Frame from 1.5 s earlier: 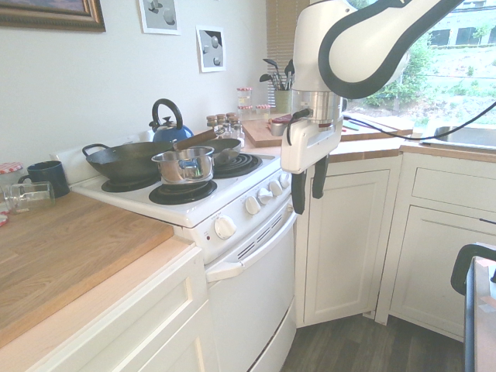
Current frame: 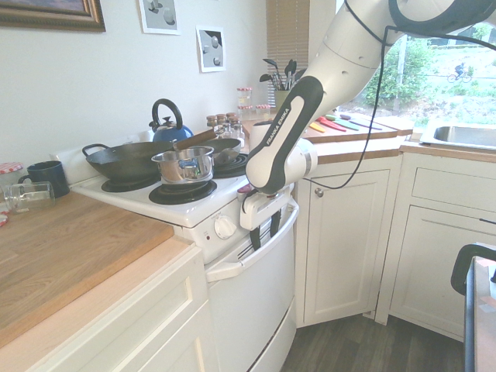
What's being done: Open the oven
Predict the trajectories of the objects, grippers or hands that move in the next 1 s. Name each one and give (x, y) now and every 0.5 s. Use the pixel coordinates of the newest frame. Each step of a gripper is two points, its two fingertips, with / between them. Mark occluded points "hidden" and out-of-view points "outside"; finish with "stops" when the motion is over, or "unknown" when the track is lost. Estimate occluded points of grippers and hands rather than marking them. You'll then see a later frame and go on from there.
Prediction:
white oven door: (254, 288) (264, 294) (295, 306)
robot gripper: (257, 250)/(274, 236) (288, 261)/(301, 246) (347, 279)/(355, 262)

